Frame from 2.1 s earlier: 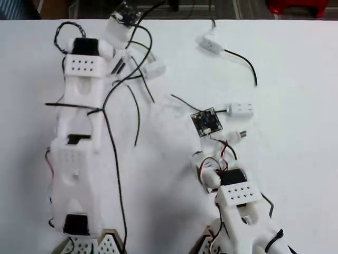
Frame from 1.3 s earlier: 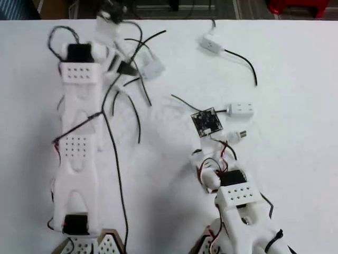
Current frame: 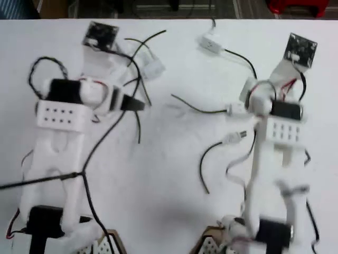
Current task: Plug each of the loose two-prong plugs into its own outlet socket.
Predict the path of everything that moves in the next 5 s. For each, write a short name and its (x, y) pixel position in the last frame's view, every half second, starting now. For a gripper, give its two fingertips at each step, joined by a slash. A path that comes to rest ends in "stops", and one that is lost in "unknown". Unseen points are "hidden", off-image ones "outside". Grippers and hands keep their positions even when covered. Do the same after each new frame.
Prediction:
white outlet socket with black cord: (239, 110) (239, 110) (239, 110) (239, 110) (240, 103) (243, 86) hidden (166, 120) hidden (124, 150) (123, 151)
left gripper: (145, 106)/(106, 106) (150, 116)/(111, 121) (148, 113)/(109, 120) (143, 110)/(106, 120) (143, 111)/(106, 121) (143, 111)/(106, 121) (130, 103)/(94, 117) (81, 88)/(55, 113) (61, 82)/(40, 111) stops
right gripper: (248, 102)/(256, 105) (240, 95)/(250, 99) (242, 94)/(248, 91) (245, 103)/(243, 92) (246, 108)/(243, 96) (246, 90)/(244, 79) (224, 77)/(232, 70) (170, 108)/(182, 105) (117, 139)/(128, 133) (109, 145)/(128, 144) (118, 91)/(135, 88)

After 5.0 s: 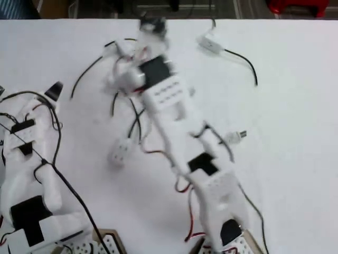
white two-prong plug with black cord: (232, 139) (232, 139) (232, 139) (232, 139) (233, 135) hidden (230, 128) (224, 128) (218, 128) hidden hidden
left gripper: (61, 82)/(40, 111) (62, 83)/(41, 111) (69, 83)/(45, 111) (70, 83)/(46, 111) (70, 81)/(46, 111) (70, 80)/(46, 111) (70, 80)/(46, 111) (70, 80)/(46, 111) (70, 80)/(46, 111) outside outside
right gripper: (118, 91)/(135, 88) (210, 84)/(224, 82) (241, 117)/(253, 120) (224, 135)/(240, 139) (226, 136)/(237, 138) (213, 125)/(225, 125) (217, 123)/(231, 126) (218, 124)/(231, 127) (199, 128)/(209, 129) (156, 141)/(165, 139) (113, 154)/(122, 150)

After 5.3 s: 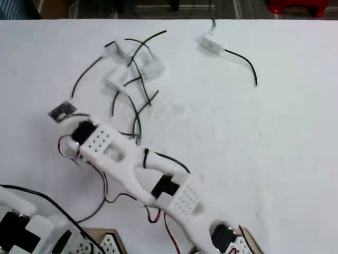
left gripper: outside outside (73, 129)/(41, 152) (100, 139)/(68, 152) (103, 147)/(76, 157) (107, 154)/(82, 161) (112, 161)/(87, 161) (110, 162)/(90, 161) (100, 158)/(90, 158) (115, 145)/(107, 144) (120, 110)/(111, 110)
right gripper: (88, 162)/(96, 156) (143, 124)/(153, 120) (192, 102)/(204, 100) (209, 138)/(219, 138) (208, 139)/(217, 139) stops

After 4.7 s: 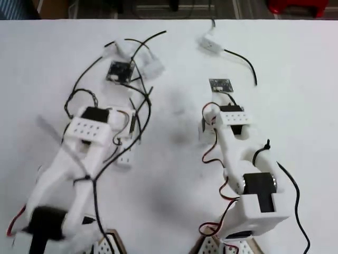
white two-prong plug with black cord: hidden (106, 87) (100, 95) (113, 99) (119, 101) (119, 99) (119, 98) (120, 97) (123, 89) hidden hidden
left gripper: (126, 137)/(118, 135) (117, 92)/(106, 93) (111, 87)/(97, 88) (125, 92)/(110, 92) (130, 94)/(115, 94) (129, 93)/(115, 94) (128, 93)/(114, 93) (128, 93)/(115, 92) (128, 92)/(116, 91) (125, 90)/(114, 90) (122, 89)/(111, 89)
right gripper: (208, 140)/(216, 140) (208, 140)/(216, 140) (190, 132)/(202, 126) (147, 110)/(167, 92) (103, 143)/(111, 132) (104, 114)/(109, 108) (112, 80)/(116, 75) (120, 55)/(125, 51) (135, 54)/(143, 50) (169, 77)/(177, 74) (208, 105)/(216, 105)

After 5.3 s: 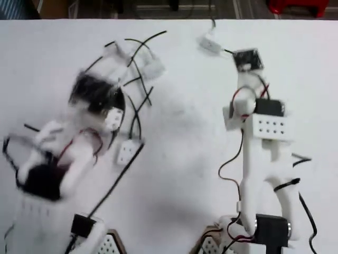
left gripper: (119, 87)/(109, 88) (115, 126)/(110, 122) (113, 158)/(113, 148) (119, 157)/(119, 148) (122, 153)/(122, 144) (123, 152)/(123, 143) (124, 154)/(124, 145) (125, 152)/(125, 143) (124, 153)/(124, 144) (124, 157)/(124, 147) (123, 159)/(124, 142)
right gripper: (231, 122)/(240, 123) (224, 138)/(233, 138) (219, 150)/(228, 150) stops

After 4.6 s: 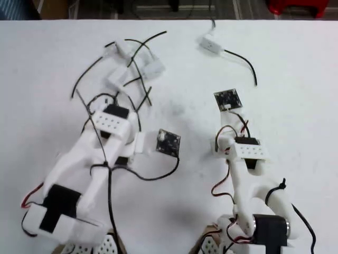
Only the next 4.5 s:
white outlet socket with black cord: (119, 76) (119, 76) (119, 76) (119, 76) (119, 76) (117, 77) (113, 78) (110, 79) hidden hidden
left gripper: (124, 158)/(124, 148) (123, 159)/(124, 140) (132, 151)/(124, 131) (144, 136)/(122, 127) (142, 134)/(119, 135) (134, 138)/(116, 139) (124, 145)/(112, 141) (114, 149)/(107, 139) (110, 130)/(104, 123) (115, 101)/(107, 94)

